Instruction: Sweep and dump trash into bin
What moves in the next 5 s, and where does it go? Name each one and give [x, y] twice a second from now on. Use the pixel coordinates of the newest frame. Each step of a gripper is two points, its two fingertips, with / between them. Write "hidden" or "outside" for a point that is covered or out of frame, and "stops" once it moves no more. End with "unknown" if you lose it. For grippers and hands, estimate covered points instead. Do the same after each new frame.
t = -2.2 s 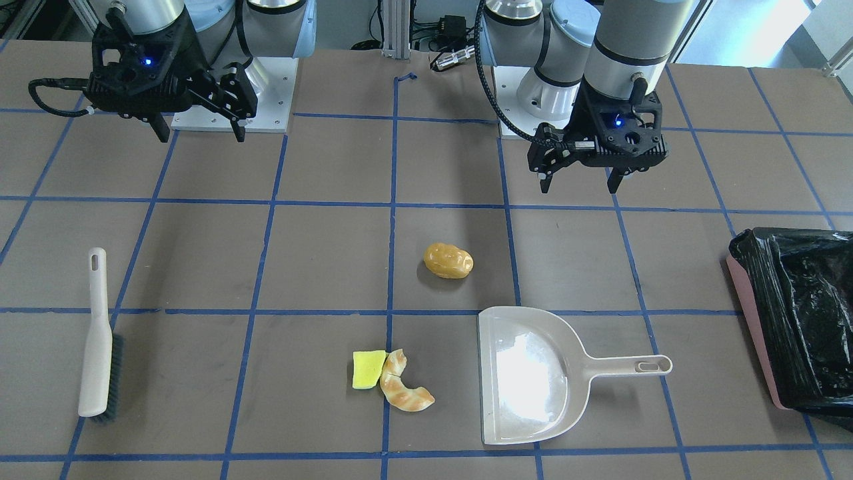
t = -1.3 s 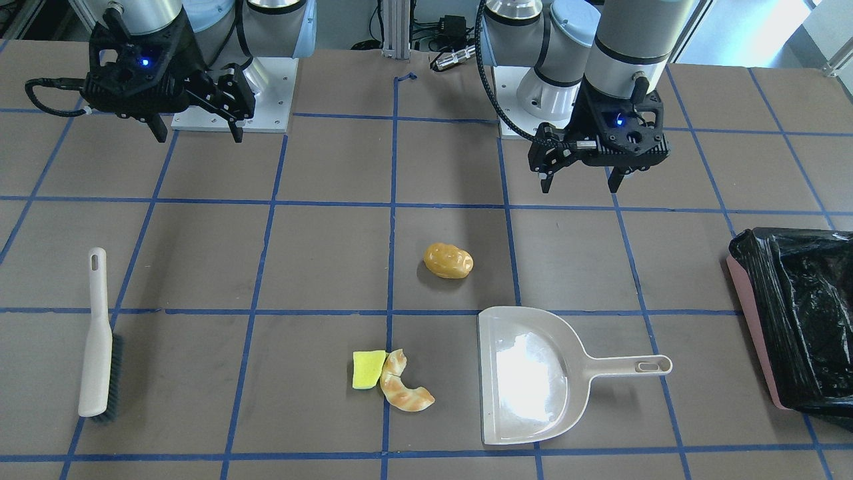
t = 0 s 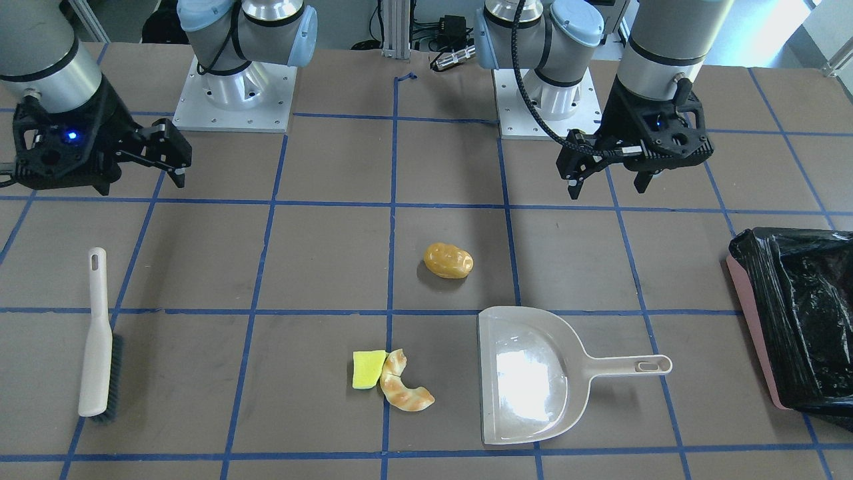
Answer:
robot's left gripper: [633, 191]/[573, 197] [643, 192]/[585, 202] [642, 193]/[584, 203] [642, 194]/[584, 204] [643, 197]/[585, 207] [643, 202]/[587, 214] [646, 232]/[604, 262] [657, 266]/[645, 314] [662, 302]/[678, 356] [662, 318]/[681, 372] [654, 313]/[667, 363]
robot's right gripper: [180, 184]/[111, 190] [137, 223]/[66, 232] [116, 241]/[50, 251] [111, 242]/[48, 252] [105, 251]/[44, 263] [110, 261]/[50, 272] [125, 269]/[69, 280] [128, 274]/[73, 283] [126, 274]/[76, 282] [121, 275]/[81, 281] [119, 275]/[86, 280]

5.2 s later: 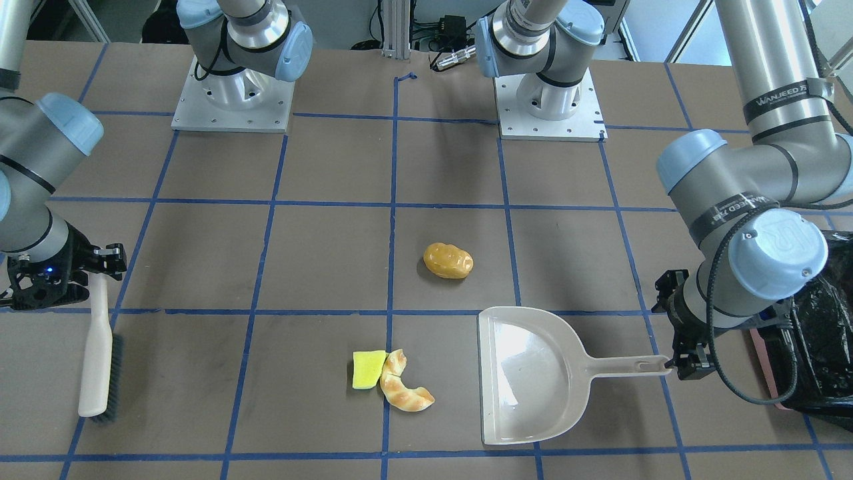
white hand brush: [99, 341] [99, 341] [99, 341] [99, 340] [95, 337] [91, 335] [113, 334] [146, 334] [181, 334] [221, 340] [260, 345]
beige dustpan: [557, 375] [557, 375] [557, 375] [556, 375] [553, 377] [550, 379] [543, 381] [535, 383] [527, 384] [521, 385] [515, 386]
robot's left gripper: [656, 315]/[669, 366] [660, 333]/[672, 384] [658, 348]/[669, 396] [653, 352]/[662, 395] [649, 361]/[655, 388] [645, 366]/[649, 387] [639, 368]/[643, 388] [631, 370]/[635, 390] [618, 370]/[622, 391] [609, 372]/[613, 392] [605, 372]/[609, 393]
robot's right gripper: [118, 275]/[87, 280] [116, 276]/[88, 281] [114, 277]/[91, 280] [110, 277]/[94, 279] [99, 275]/[82, 277] [97, 269]/[80, 271] [119, 270]/[103, 272] [159, 272]/[142, 274] [199, 259]/[184, 260] [239, 253]/[224, 253] [281, 269]/[267, 269]

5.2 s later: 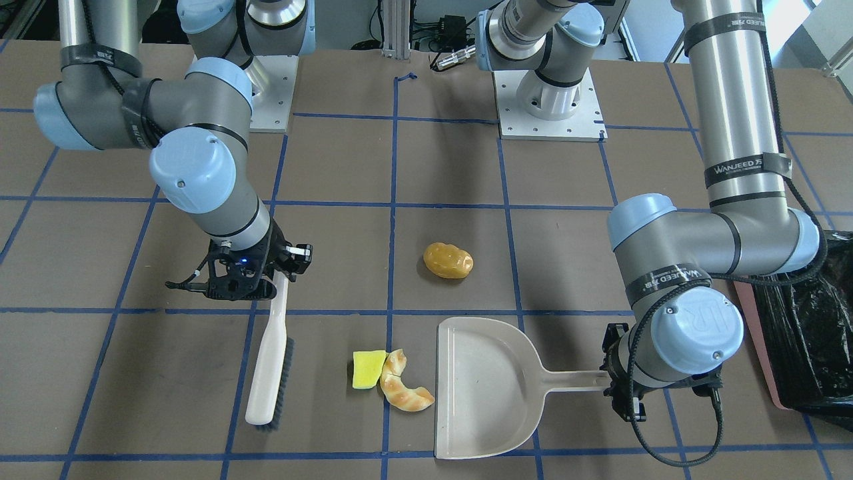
white hand brush: [273, 347] [294, 348] [315, 350] [336, 350] [356, 347] [377, 344] [401, 346] [420, 347] [423, 342] [426, 338] [412, 319]
yellow sponge piece: [368, 369] [368, 369] [368, 369] [371, 369] [386, 370] [401, 371] [426, 374] [446, 376] [452, 378] [458, 379] [466, 370]
curved croissant: [403, 384] [403, 384] [403, 384] [404, 385] [413, 392] [422, 399] [447, 408] [466, 415] [468, 418] [471, 420] [476, 411]
robot's right gripper: [292, 275]/[277, 275] [326, 297]/[311, 297] [354, 291]/[339, 290] [351, 280]/[337, 279] [366, 273]/[352, 272] [389, 277]/[375, 277] [415, 279]/[401, 279] [436, 282]/[422, 281] [448, 283]/[435, 282] [448, 272]/[434, 271] [425, 259]/[411, 259]

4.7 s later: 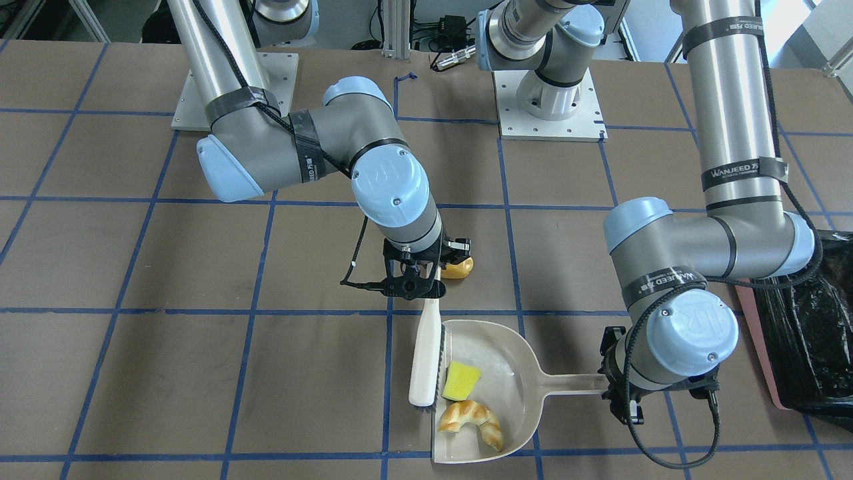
white hand brush: [428, 336] [397, 303] [366, 270] [361, 252] [363, 239] [366, 225] [375, 223] [387, 225] [397, 228] [404, 229] [415, 233]
beige dustpan: [512, 389] [519, 370] [526, 351] [530, 334] [534, 317] [537, 301] [542, 290] [548, 282] [550, 276] stops
yellow sponge piece: [461, 380] [470, 361] [479, 342] [485, 325] [490, 309] [494, 293] [499, 282] [504, 274] [505, 268] stops
curved croissant: [472, 421] [479, 402] [486, 382] [490, 364] [492, 346] [495, 328] [500, 316] [505, 306] [507, 300] stops
robot's left gripper: [603, 375]/[606, 396] [610, 365]/[613, 386] [622, 341]/[624, 362] [631, 334]/[632, 355] [656, 312]/[657, 334] [632, 292]/[632, 312] [633, 280]/[631, 298] [636, 270]/[634, 288] [641, 275]/[642, 292] [638, 274]/[639, 291] [627, 265]/[628, 281]
robot's right gripper: [442, 263]/[428, 263] [400, 249]/[386, 249] [373, 207]/[359, 208] [358, 177]/[345, 177] [370, 166]/[357, 166] [379, 162]/[367, 161] [387, 166]/[375, 164] [399, 171]/[387, 169] [410, 174]/[398, 173] [417, 174]/[405, 173] [427, 179]/[415, 178]

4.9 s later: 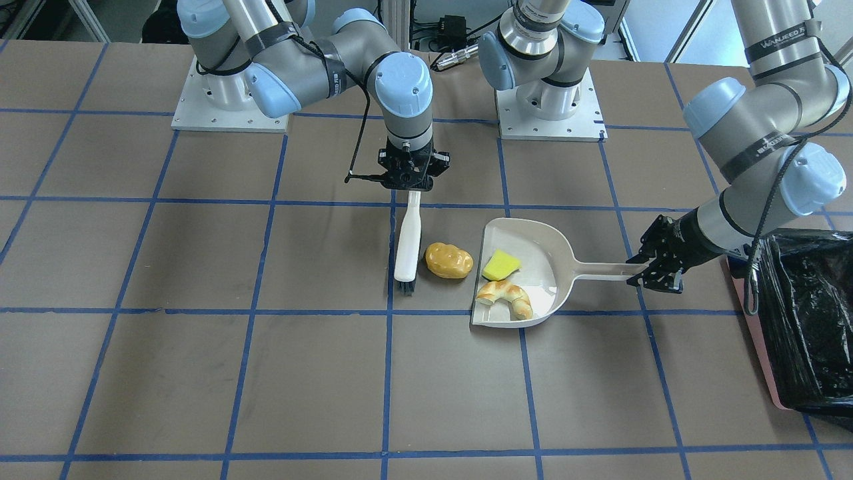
white hand brush: [409, 231] [433, 239] [457, 247] [481, 255] [478, 249] [456, 249] [419, 256] [374, 266] [308, 282] [231, 300] [154, 318]
beige dustpan: [546, 272] [547, 271] [547, 269] [548, 268] [550, 268] [553, 271] [555, 275] [560, 280] [566, 284] stops
golden-brown potato: [448, 261] [470, 262] [492, 262] [514, 263] [518, 263] [521, 265] [523, 269] [527, 274] [532, 279] stops
yellow sponge piece: [501, 265] [516, 264] [532, 262] [547, 260] [550, 261] [551, 264] [553, 268] [556, 272] [561, 276] stops
curved croissant: [505, 297] [508, 296] [511, 296] [514, 295] [517, 296] [520, 299] [523, 304] [528, 310] [534, 315] stops
robot's left gripper: [628, 267]/[629, 284] [628, 261]/[630, 277] [626, 261]/[628, 277] [626, 260]/[627, 277] [628, 262]/[629, 278] [634, 265]/[636, 281] [634, 268]/[636, 285] [636, 273]/[639, 290] [642, 277]/[645, 294] [643, 280]/[646, 297] [643, 282]/[647, 301]
robot's right gripper: [423, 178]/[411, 178] [441, 183]/[429, 182] [468, 195]/[456, 194] [495, 202]/[483, 201] [498, 200]/[486, 199] [476, 187]/[464, 186] [437, 195]/[424, 194] [389, 199]/[375, 198] [326, 212]/[311, 211] [242, 235]/[226, 235] [174, 247]/[156, 248]

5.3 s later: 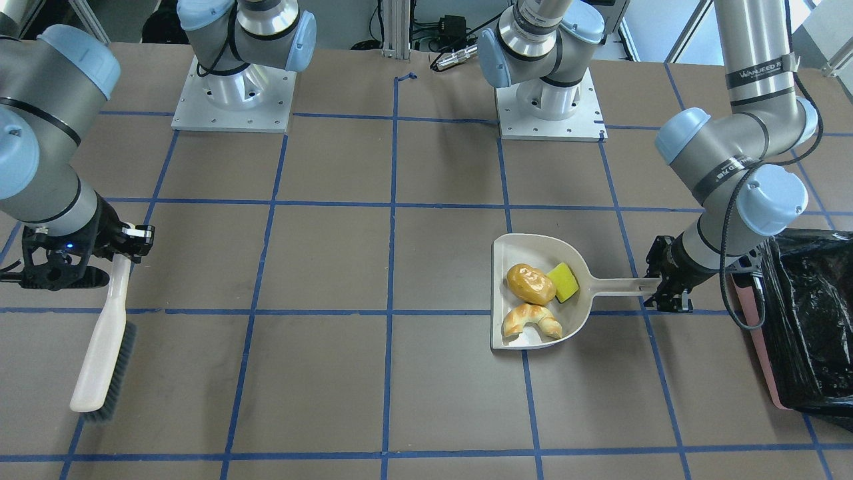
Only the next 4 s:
white hand brush: [108, 329] [100, 344] [100, 343] [101, 344] stops
beige dustpan: [566, 289] [565, 292] [567, 293] [571, 295] [575, 298] [578, 300] [604, 288] [631, 275] [657, 262]
golden-brown potato: [530, 284] [530, 285] [535, 286] [536, 289] [537, 292] [537, 295] [562, 281] [587, 268] [612, 255]
yellow sponge piece: [562, 281] [564, 284] [566, 286] [568, 288] [569, 291] [570, 293] [595, 282] [621, 270] [647, 258]
curved croissant: [532, 320] [531, 321] [533, 323] [535, 327] [538, 330] [541, 333] [566, 322] [592, 310] [617, 298]
robot's left gripper: [642, 286]/[646, 305] [643, 299]/[644, 303] [648, 289]/[653, 310] [649, 284]/[655, 312] [642, 290]/[645, 308] [652, 296]/[654, 313] [653, 297]/[655, 314] [680, 284]/[682, 301] [739, 265]/[743, 283]
robot's right gripper: [139, 257]/[122, 258] [127, 276]/[110, 276] [128, 277]/[113, 276] [134, 275]/[119, 274] [132, 278]/[117, 277] [130, 284]/[114, 284] stops

